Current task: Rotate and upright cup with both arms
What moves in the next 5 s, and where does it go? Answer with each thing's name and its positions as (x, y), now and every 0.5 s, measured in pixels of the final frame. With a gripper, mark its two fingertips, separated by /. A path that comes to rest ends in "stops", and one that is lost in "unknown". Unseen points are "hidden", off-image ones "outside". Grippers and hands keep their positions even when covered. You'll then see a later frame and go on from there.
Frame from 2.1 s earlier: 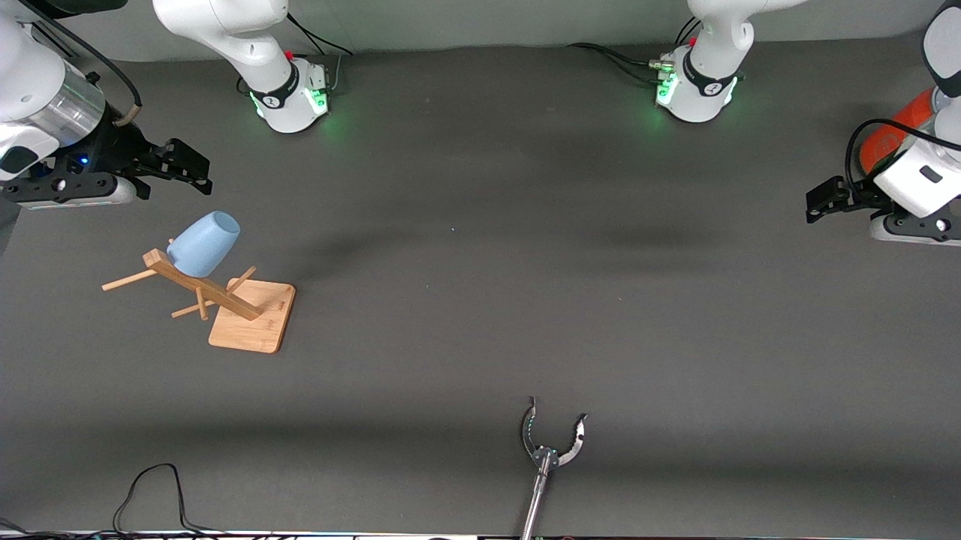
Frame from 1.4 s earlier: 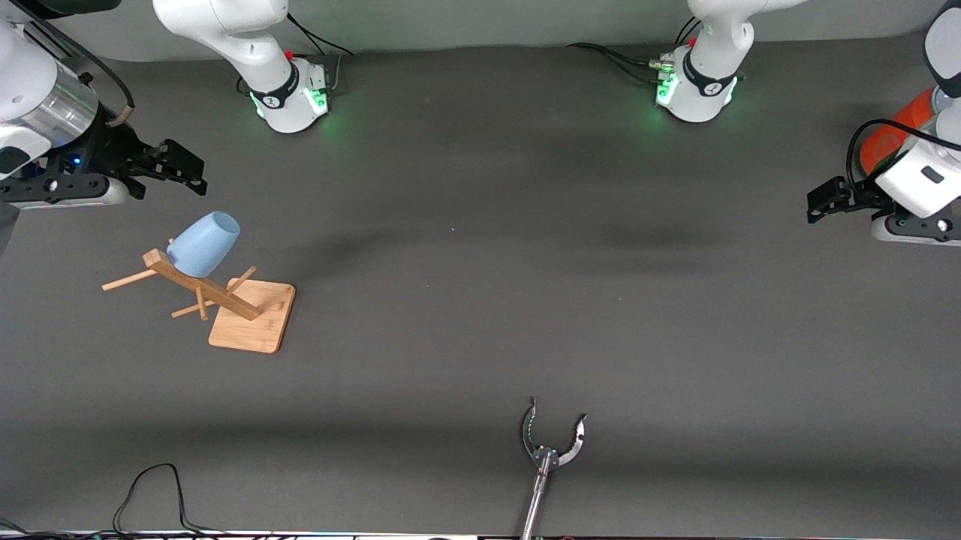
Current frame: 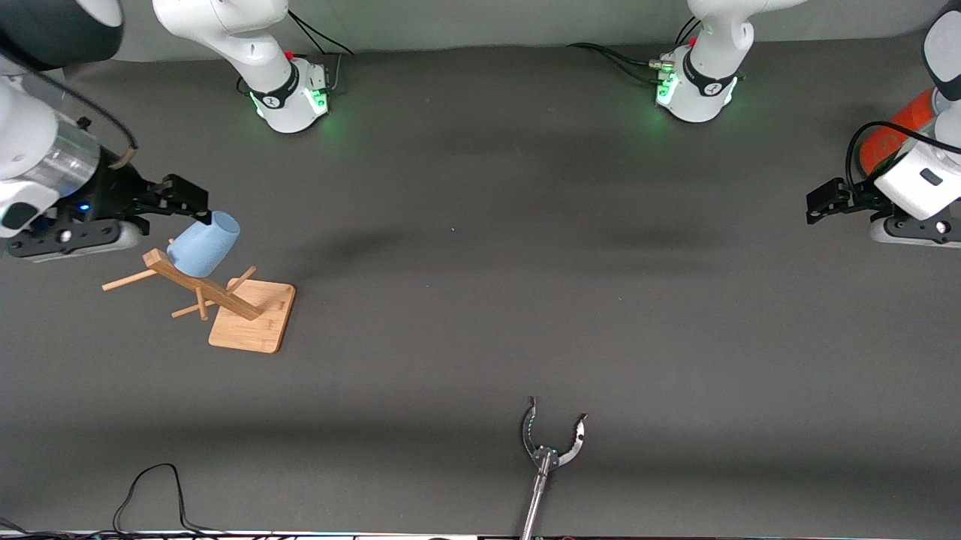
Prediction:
light blue cup: (204, 243) (204, 243) (204, 243) (204, 243) (204, 243) (204, 243) (206, 244) (208, 246) (208, 241) (214, 231) (260, 232)
robot's right gripper: (148, 229)/(206, 220) (152, 207)/(192, 213) (188, 200)/(214, 231) (213, 210)/(237, 247) (212, 215)/(233, 254) (209, 213)/(230, 252) (216, 217)/(233, 246) (216, 218)/(233, 246) (215, 212)/(231, 240) (219, 200)/(233, 231) (250, 186)/(264, 219)

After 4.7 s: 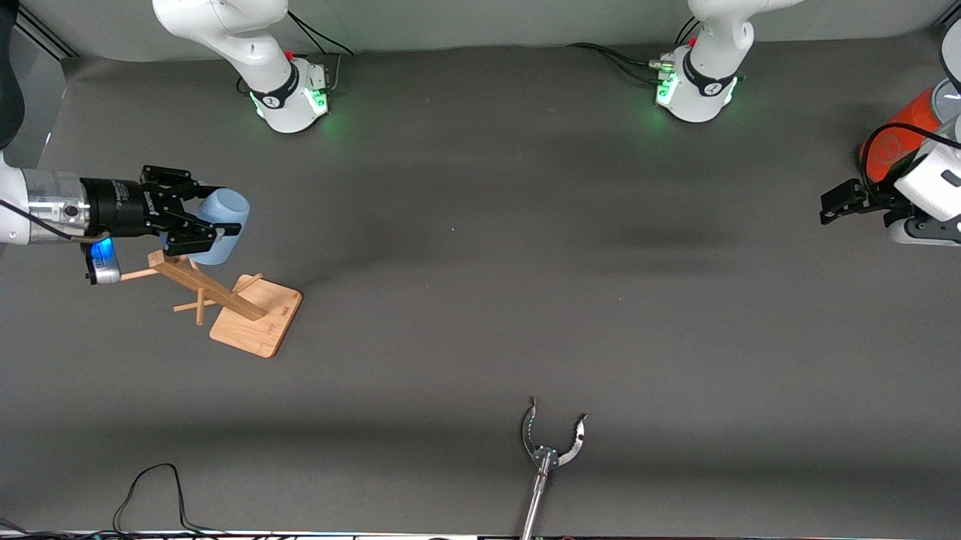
light blue cup: (218, 226) (287, 235) (358, 246) (462, 281) (540, 300) (562, 287) (566, 282) hidden hidden hidden hidden
robot's left gripper: (825, 219)/(884, 222) (825, 218)/(884, 221) (826, 218)/(886, 221) (825, 217)/(881, 211) (803, 238)/(850, 217) (744, 270)/(778, 234) (665, 278)/(702, 246) (636, 289)/(667, 253) (588, 306)/(615, 272) (580, 310)/(606, 277) (590, 297)/(604, 280)
robot's right gripper: (226, 194)/(239, 227) (277, 185)/(292, 218) (376, 218)/(394, 247) (485, 274)/(505, 298) (546, 280)/(569, 297) (564, 263)/(589, 272) (553, 264)/(587, 276) (532, 261)/(573, 271) (497, 266)/(542, 272) (481, 271)/(527, 278) (449, 286)/(497, 286)

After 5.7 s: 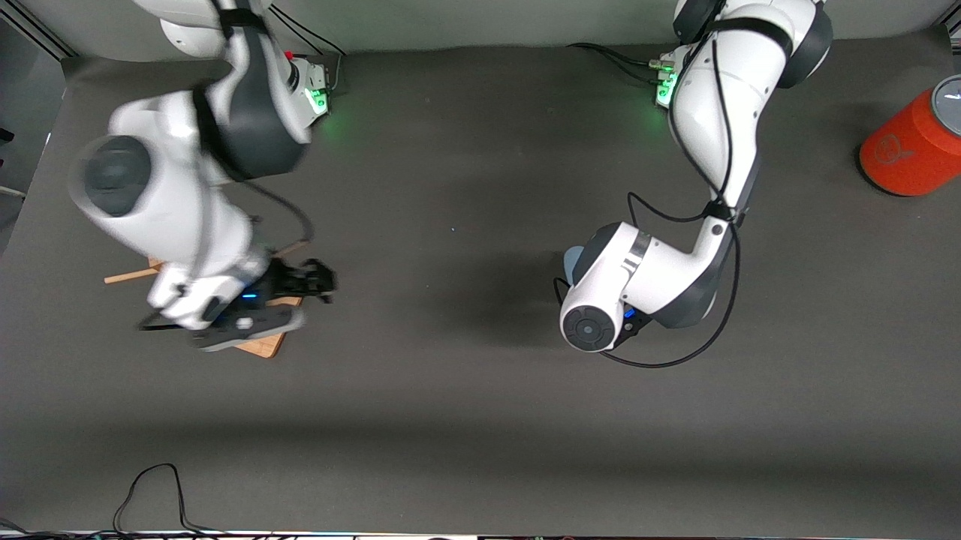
light blue cup: (587, 268) (546, 294) (541, 280) (538, 263) (536, 257) stops
robot's left gripper: (601, 271)/(604, 268) (567, 285)/(569, 282) (541, 260)/(542, 257) (544, 247)/(544, 244) (544, 260)/(550, 234) (547, 246)/(566, 206) (652, 260)/(693, 222) (780, 245)/(841, 234) (832, 192)/(896, 194) (826, 200)/(890, 204) (818, 200)/(881, 205)
robot's right gripper: (272, 313)/(327, 298) (194, 311)/(252, 295) (143, 313)/(201, 292) (138, 310)/(195, 288) (135, 310)/(192, 287) (135, 304)/(192, 281) (139, 286)/(191, 265) (153, 236)/(205, 223) (151, 232)/(202, 225) (137, 233)/(191, 225) (135, 233)/(189, 223)

